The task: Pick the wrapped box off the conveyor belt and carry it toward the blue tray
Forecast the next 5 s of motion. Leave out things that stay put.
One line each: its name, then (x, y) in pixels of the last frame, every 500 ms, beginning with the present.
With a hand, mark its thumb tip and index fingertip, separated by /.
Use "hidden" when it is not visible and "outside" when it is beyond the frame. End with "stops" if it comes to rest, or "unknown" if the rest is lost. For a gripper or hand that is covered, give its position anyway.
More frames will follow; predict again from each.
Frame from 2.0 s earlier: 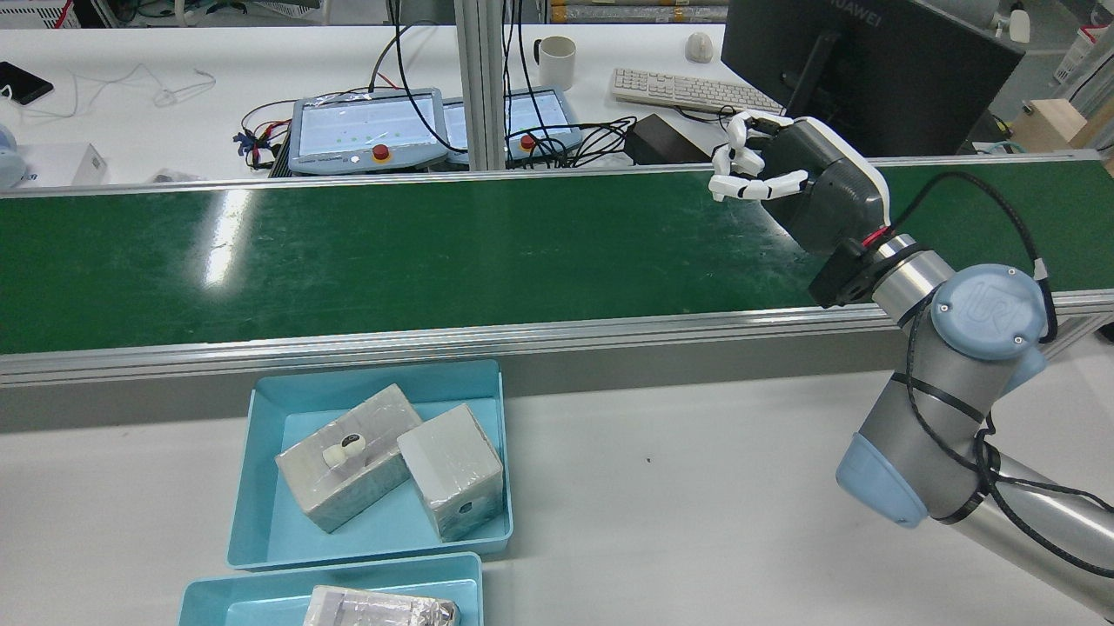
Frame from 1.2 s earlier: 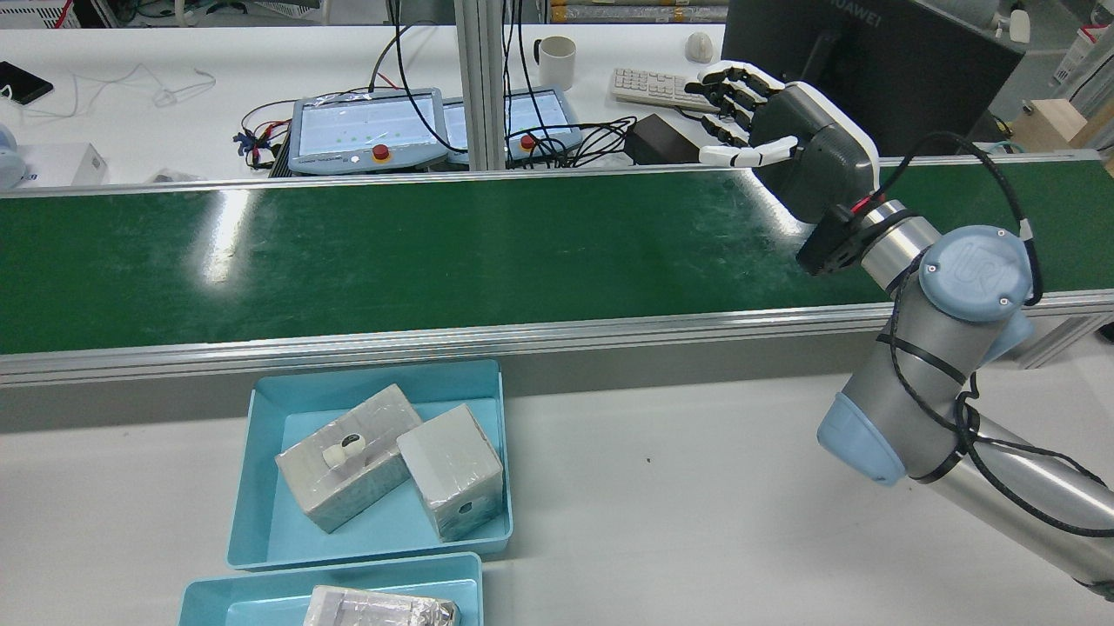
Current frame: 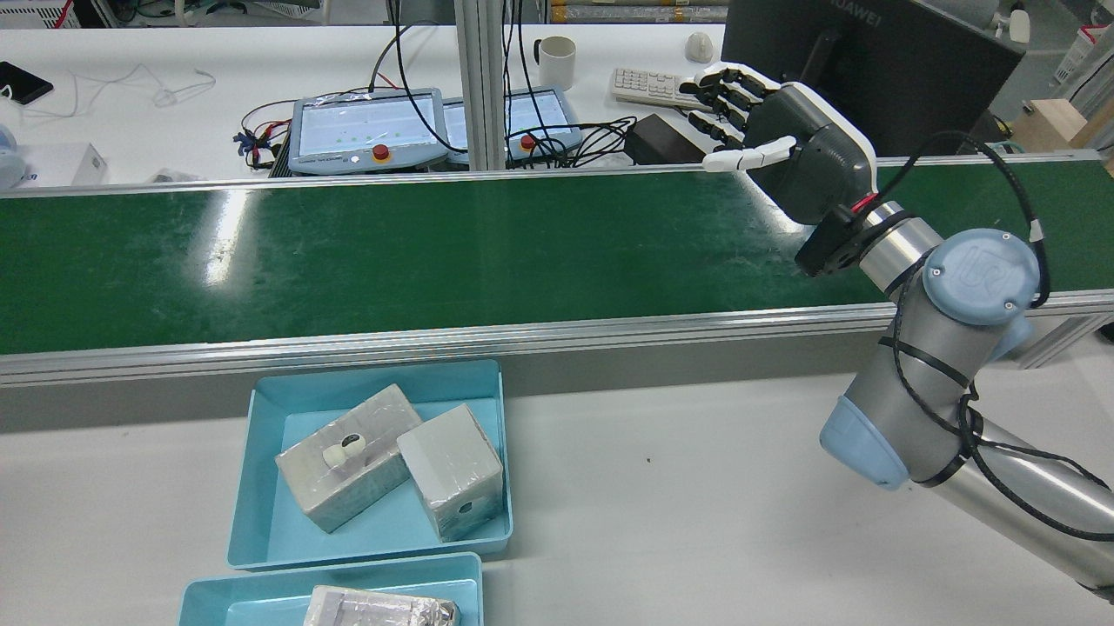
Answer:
plastic-wrapped white box: hidden hidden hidden hidden (2, 259) (4, 257) (9, 252) (20, 242) (31, 234) (48, 229) (74, 226)
five-fingered robot hand: (705, 162)/(698, 82) (706, 155)/(699, 74) (708, 141)/(701, 58) (703, 122)/(701, 63) (698, 113)/(701, 69) (704, 119)/(701, 70) (715, 127)/(699, 70) (716, 128)/(697, 78) (721, 161)/(690, 83) (721, 178)/(686, 87) (714, 171)/(686, 86)

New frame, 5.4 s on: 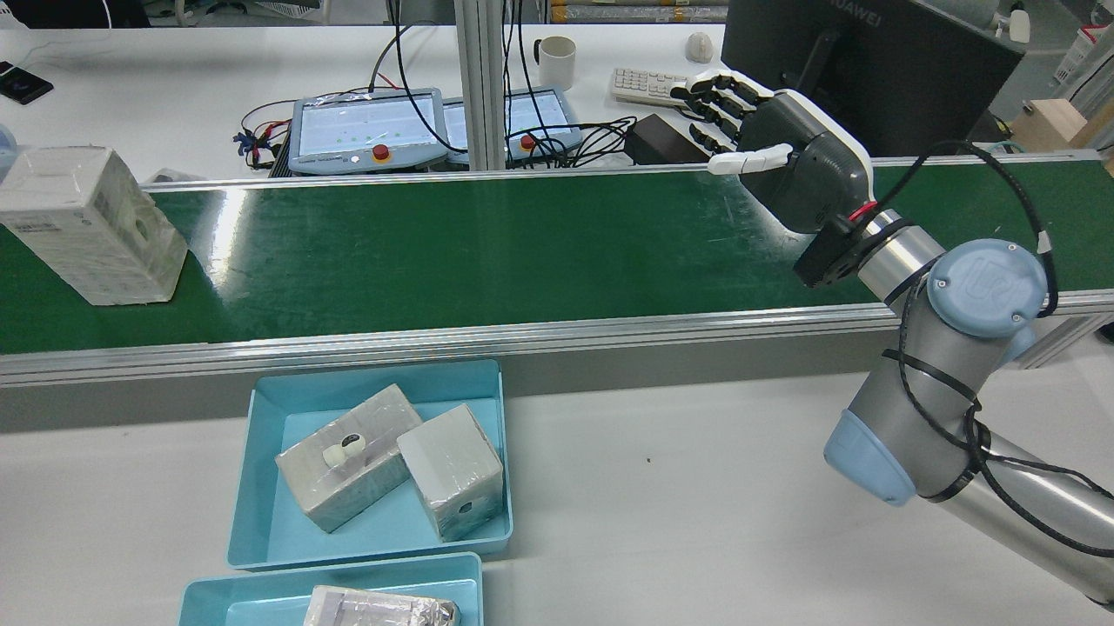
plastic-wrapped white box: (94, 224) (122, 223) (151, 223) (183, 222) (211, 221) (239, 219) (269, 218) (299, 216) (329, 216) (358, 215) (387, 214)
five-fingered robot hand: (708, 165)/(686, 85) (710, 163)/(688, 85) (684, 181)/(670, 103) (657, 208)/(641, 139) (654, 204)/(636, 136) (651, 198)/(632, 131) (650, 198)/(630, 131) stops

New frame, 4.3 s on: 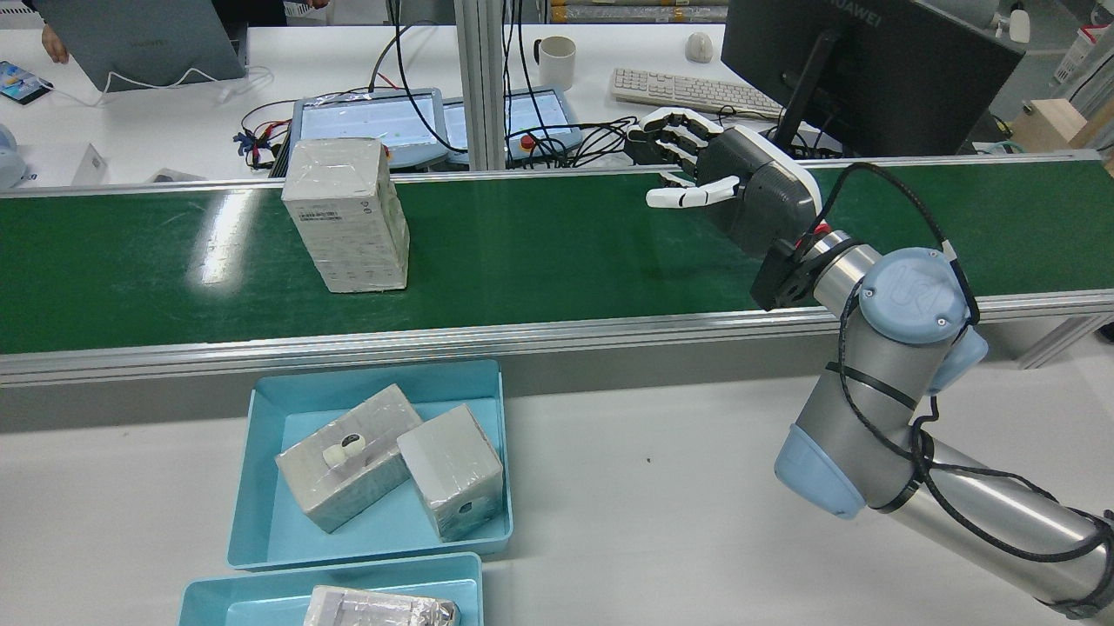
plastic-wrapped white box: (346, 216) (375, 214) (404, 213) (432, 212) (461, 210) (490, 209) (519, 208) (547, 206) (575, 205) (602, 204) (610, 205)
five-fingered robot hand: (648, 198)/(628, 132) (644, 200)/(626, 135) (640, 202)/(623, 137) (634, 210)/(618, 142) (627, 223)/(610, 148) (622, 217)/(607, 147) (614, 211)/(602, 145) (609, 209)/(598, 143) (606, 210)/(598, 142) (603, 210)/(597, 140) (601, 221)/(594, 139)

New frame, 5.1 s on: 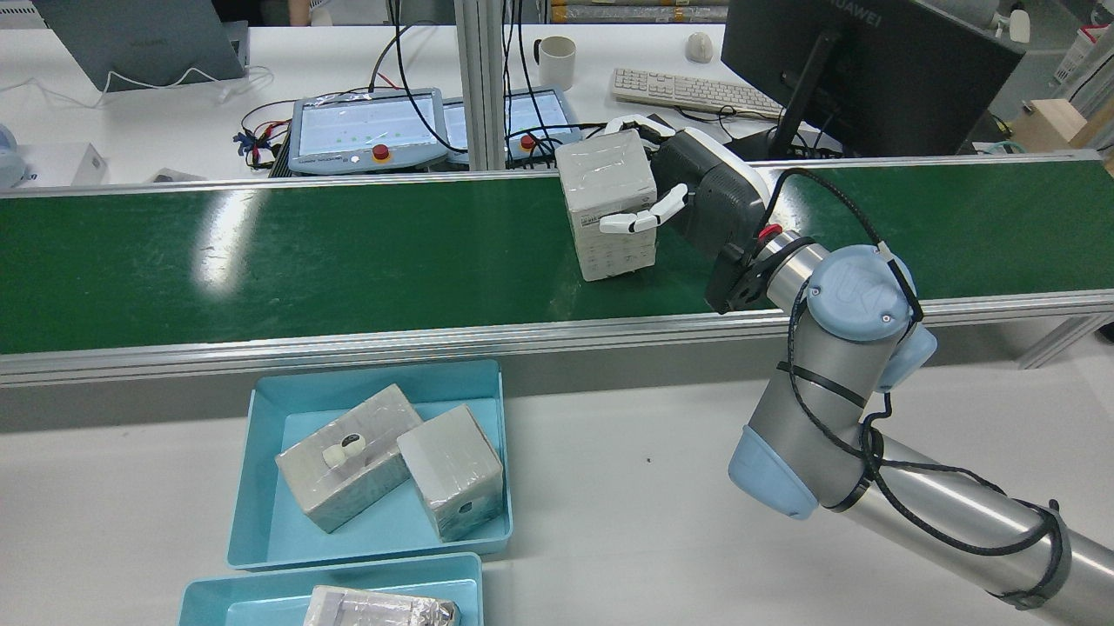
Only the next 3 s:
plastic-wrapped white box: (609, 205) (601, 203) (512, 231) (449, 324) (388, 376) (324, 388) (280, 416)
five-fingered robot hand: (601, 224)/(594, 139) (604, 233)/(594, 134) (527, 277)/(500, 139) (461, 379)/(398, 230) (390, 418)/(327, 278) (357, 384)/(324, 263) (378, 383)/(343, 257)

